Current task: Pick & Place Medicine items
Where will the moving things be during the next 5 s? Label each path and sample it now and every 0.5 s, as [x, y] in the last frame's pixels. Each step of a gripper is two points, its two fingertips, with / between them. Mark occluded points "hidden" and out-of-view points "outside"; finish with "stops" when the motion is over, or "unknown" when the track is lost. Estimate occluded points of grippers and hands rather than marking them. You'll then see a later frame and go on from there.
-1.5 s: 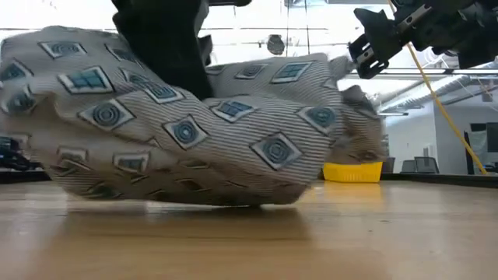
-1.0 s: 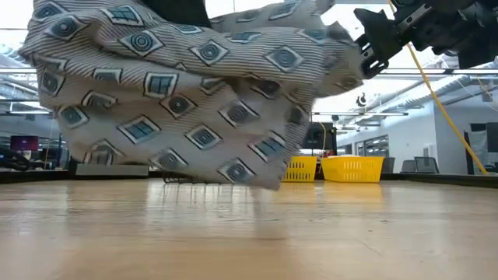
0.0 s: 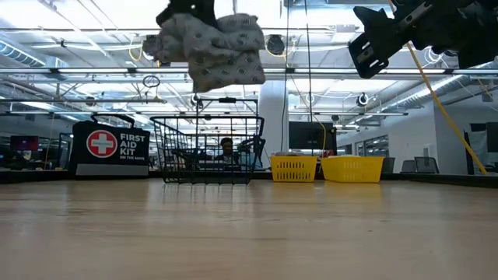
grey diamond-patterned cloth: [212, 51] [213, 88] [214, 125] [215, 162] stops
robot's left gripper: [214, 41]/[219, 39] [210, 87]/[215, 87] [215, 128]/[221, 130] [225, 159]/[231, 161] [222, 162]/[240, 165] [225, 123]/[242, 123] [184, 58]/[190, 46] [162, 40]/[159, 23] [132, 41]/[123, 19] [131, 66]/[121, 46] [136, 72]/[126, 56]
robot's right gripper: outside/[362, 12] outside/[362, 13] outside/[362, 15] outside/[361, 19] outside/[359, 23] [383, 1]/[359, 25] outside outside outside outside/[402, 14] [412, 21]/[397, 34]

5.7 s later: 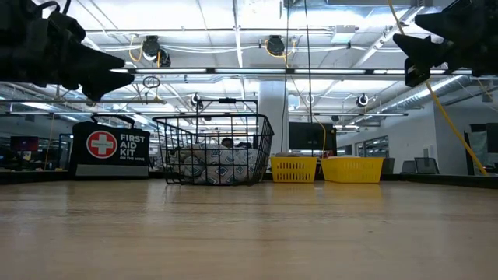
robot's left gripper: [136, 77]/[125, 63] [134, 88]/[122, 77] stops

